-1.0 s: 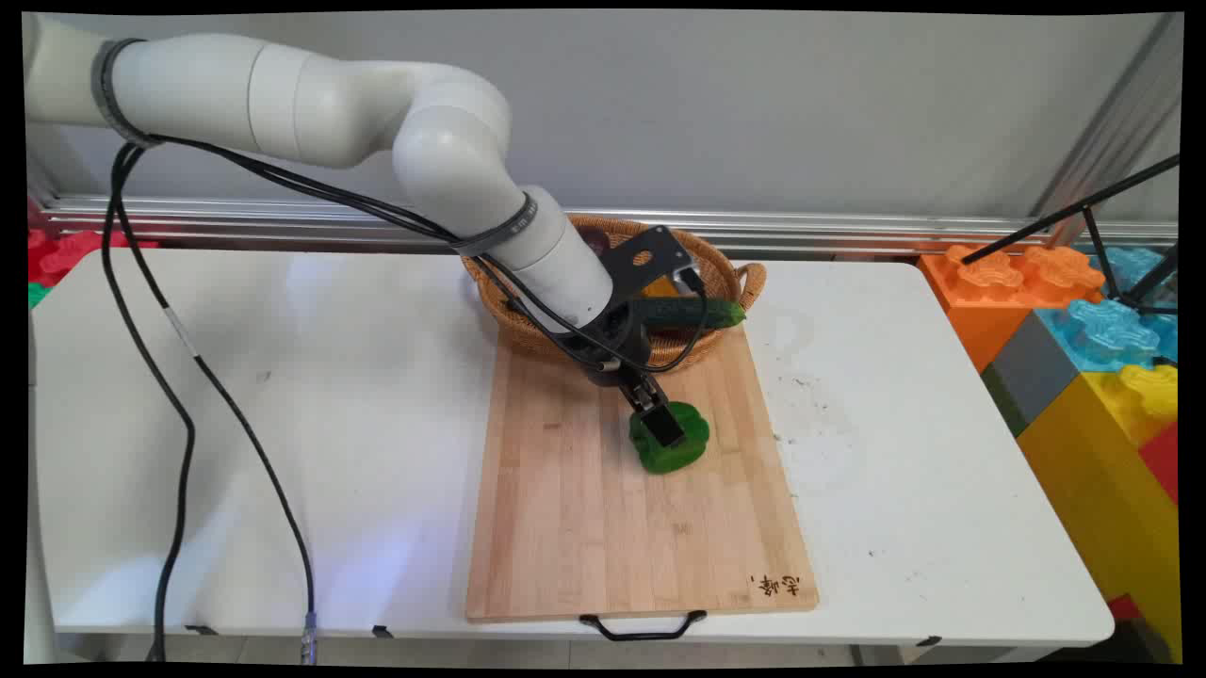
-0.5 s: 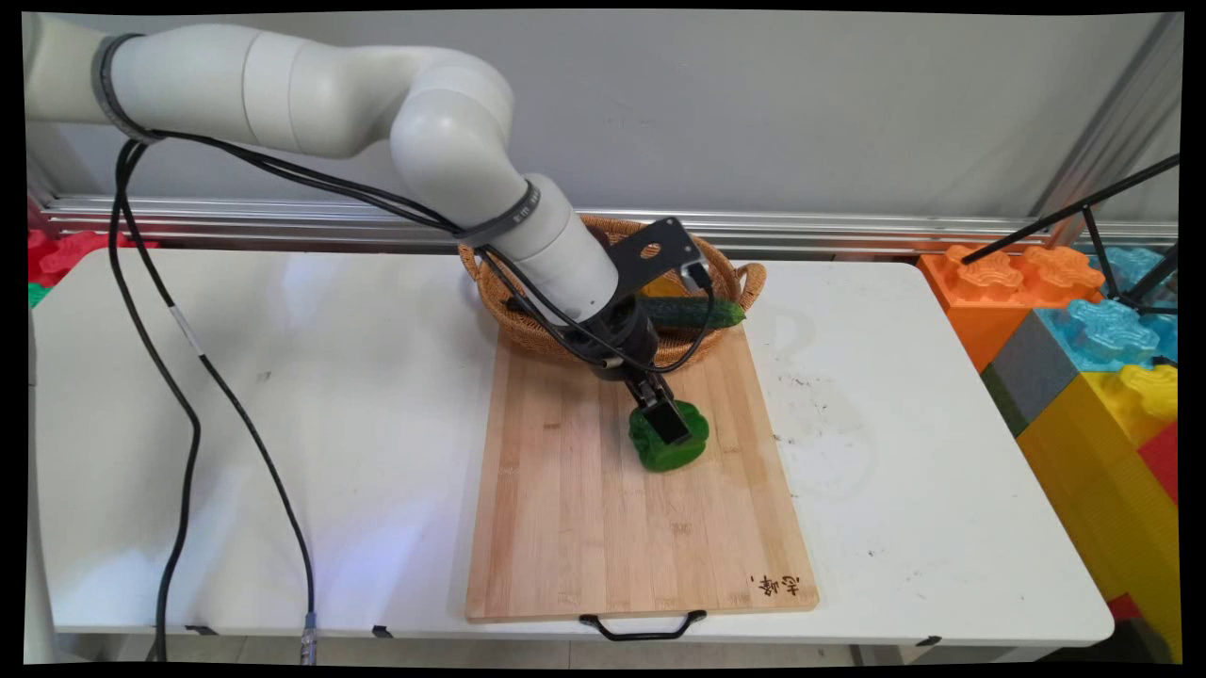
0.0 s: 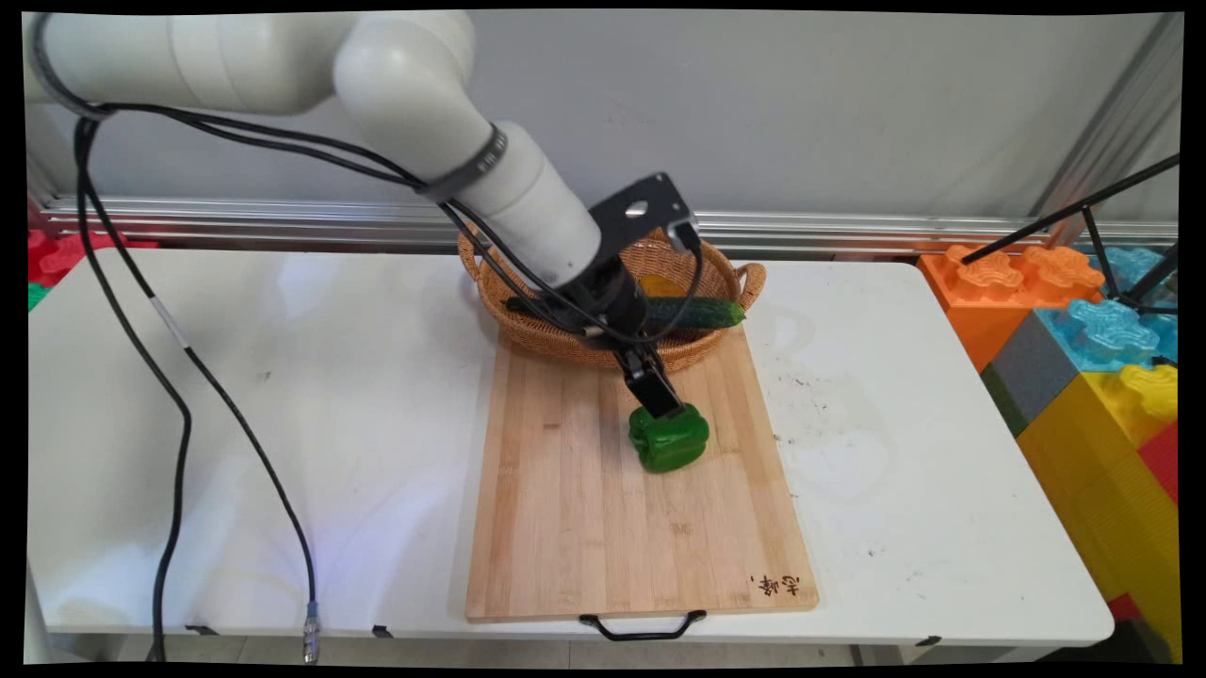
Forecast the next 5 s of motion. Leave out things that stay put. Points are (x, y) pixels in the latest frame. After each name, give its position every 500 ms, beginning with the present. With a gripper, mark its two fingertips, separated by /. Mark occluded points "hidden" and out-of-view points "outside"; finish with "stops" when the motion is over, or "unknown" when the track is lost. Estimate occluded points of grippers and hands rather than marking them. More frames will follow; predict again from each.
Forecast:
long green cucumber: (627, 313) (627, 313) (627, 313) (627, 313) (627, 313) (627, 313) (627, 314) (627, 317) (630, 307) (626, 270) (632, 259)
black robot gripper: (669, 414)/(663, 377) (641, 377)/(636, 343) (619, 334)/(616, 304) (603, 305)/(604, 277) (585, 322)/(592, 292) (581, 337)/(590, 306) (585, 339)/(592, 310) (587, 335)/(593, 313) (589, 321)/(595, 302) (586, 285)/(592, 266) (593, 276)/(598, 255)

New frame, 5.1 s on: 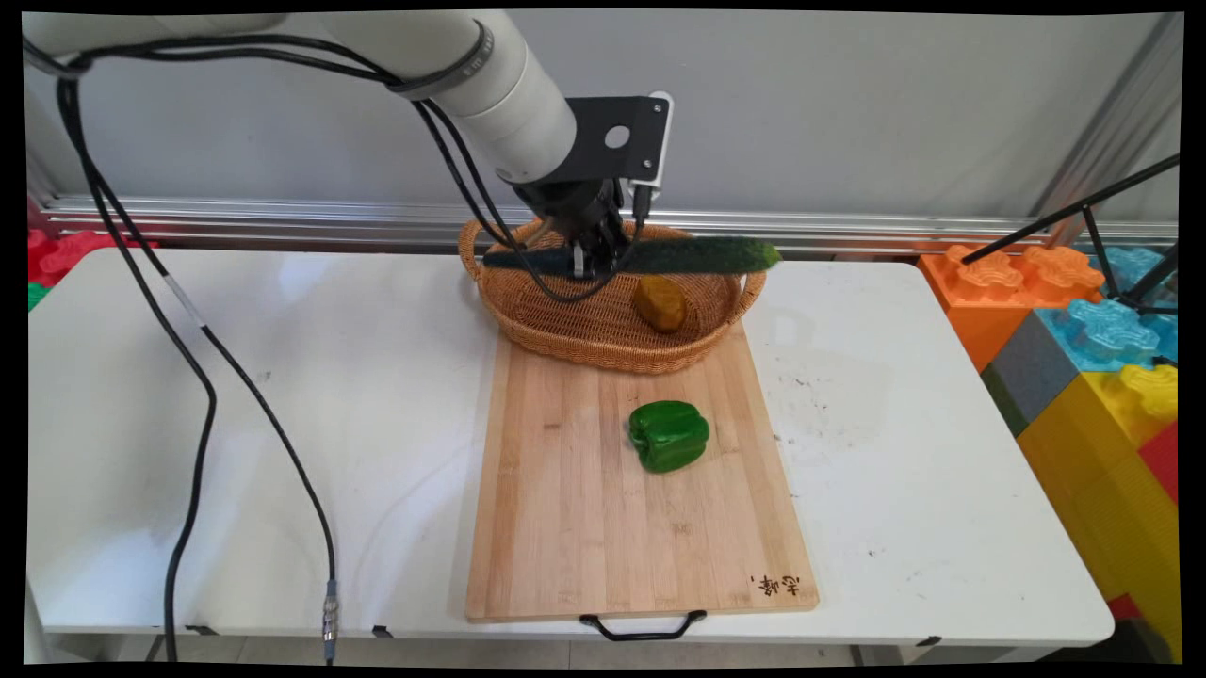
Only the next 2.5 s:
long green cucumber: (633, 258) (637, 342) (637, 439) (642, 490) (644, 523) (644, 548)
black robot gripper: (594, 275)/(599, 254) (596, 363)/(600, 338) (599, 463)/(601, 435) (612, 514)/(611, 485) (622, 547)/(620, 513) (629, 571)/(626, 529)

